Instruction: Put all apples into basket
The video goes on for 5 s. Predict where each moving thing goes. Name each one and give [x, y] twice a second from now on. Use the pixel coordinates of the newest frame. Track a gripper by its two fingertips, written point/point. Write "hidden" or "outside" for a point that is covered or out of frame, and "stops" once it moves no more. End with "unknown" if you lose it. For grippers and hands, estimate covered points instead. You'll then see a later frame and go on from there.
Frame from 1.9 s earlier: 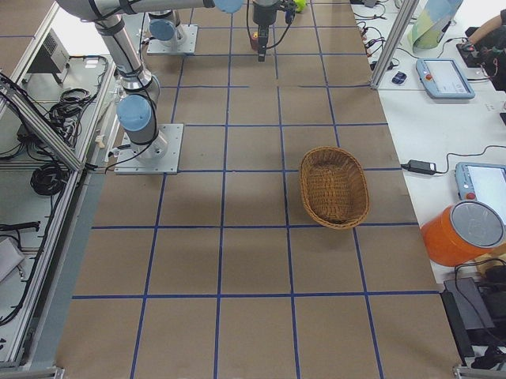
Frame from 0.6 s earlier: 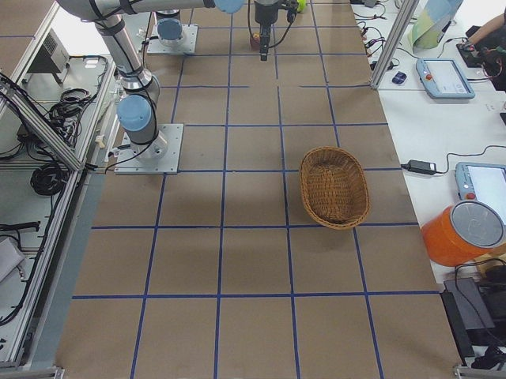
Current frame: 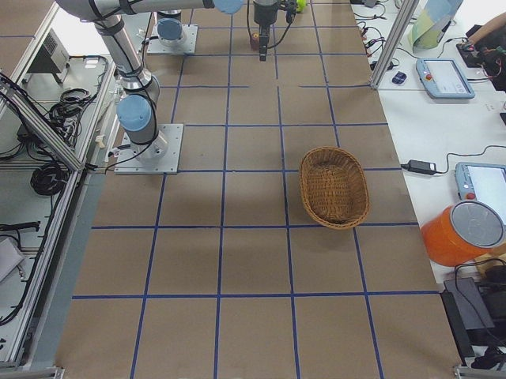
red-yellow apple: [256, 41] [256, 41] [257, 44] [258, 55] [259, 66] [257, 77] [255, 87] stops
robot's left gripper: [267, 18]/[268, 25] [260, 33]/[261, 41] [257, 37]/[257, 43] [262, 38]/[263, 44] [260, 62]/[263, 69] [253, 82]/[257, 90] [268, 67]/[272, 75] [276, 20]/[277, 29] outside outside/[265, 3] [266, 3]/[265, 10]
robot's right gripper: [264, 45]/[263, 60] [264, 45]/[263, 60] [264, 45]/[262, 60] [264, 45]/[262, 60] [264, 45]/[262, 61] [264, 46]/[262, 61] [264, 46]/[262, 61] [264, 46]/[263, 61] [263, 55]/[262, 69] [255, 73]/[253, 87] [255, 81]/[253, 94]

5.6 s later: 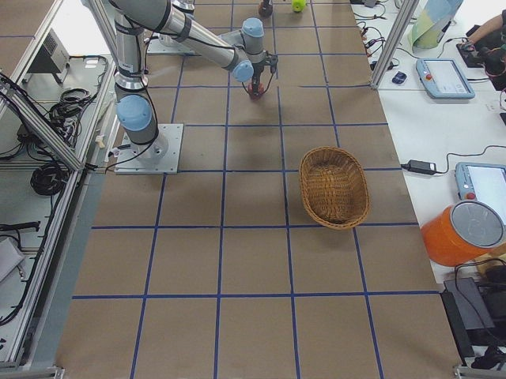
red-yellow apple: [255, 90] [278, 86] [303, 114] [318, 147] [329, 179] [335, 198] stops
dark red apple: [266, 9] [268, 6] [275, 20] [274, 44] [270, 70] [267, 85] hidden hidden [267, 85] stops
robot's left gripper: [264, 5]/[263, 12] [267, 4]/[265, 9] [275, 15]/[273, 21] [273, 43]/[273, 51] [266, 72]/[268, 81] [273, 67]/[277, 77] [288, 12]/[289, 24] outside outside outside/[297, 4] outside/[301, 5]
robot's right gripper: [258, 83]/[256, 95] [279, 78]/[277, 89] [307, 100]/[307, 114] [325, 152]/[329, 168] [336, 183]/[343, 200] [334, 185]/[343, 205] [326, 145]/[336, 165] [307, 90]/[310, 108] [281, 66]/[282, 81] [266, 77]/[267, 90] [263, 81]/[266, 94]

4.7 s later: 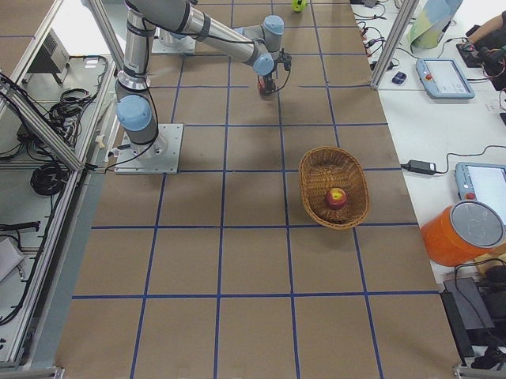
dark red apple: [267, 85] [266, 85] [271, 89] [291, 104] [311, 120] [324, 143] [336, 170] [332, 166] [328, 161] stops
green apple: [299, 5] [299, 4] [298, 7] [296, 19] [295, 32] [286, 55] [275, 82] stops
robot's left gripper: outside/[299, 4] outside/[299, 8] outside/[297, 6] [300, 2]/[300, 8] [296, 22]/[298, 29] [288, 53]/[291, 61] [274, 78]/[278, 87] [276, 61]/[281, 71] [283, 14]/[283, 23] outside outside
robot's right gripper: [264, 81]/[266, 94] [263, 78]/[266, 92] [263, 79]/[265, 91] [274, 79]/[276, 91] [308, 101]/[309, 115] [327, 139]/[332, 154] [331, 163]/[339, 179] [322, 142]/[331, 161] [308, 87]/[313, 104] [287, 64]/[288, 78] [277, 75]/[279, 88]

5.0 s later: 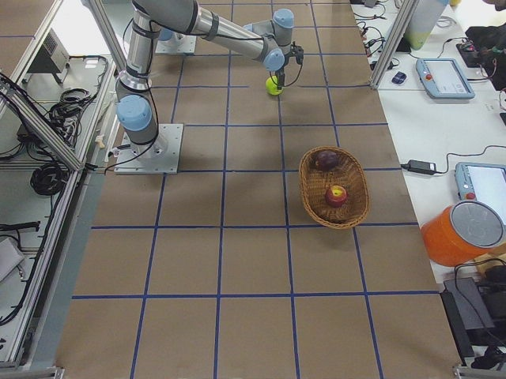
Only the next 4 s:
green apple: [274, 85] [281, 86] [289, 88] [314, 119] [324, 146] [331, 169] [333, 176] stops
robot's right gripper: [277, 75]/[279, 88] [274, 82]/[276, 93] [291, 84]/[293, 94] [317, 110]/[320, 122] [325, 152]/[330, 166] [330, 155]/[337, 172] [322, 140]/[330, 160] [308, 74]/[315, 91] [284, 42]/[287, 58]

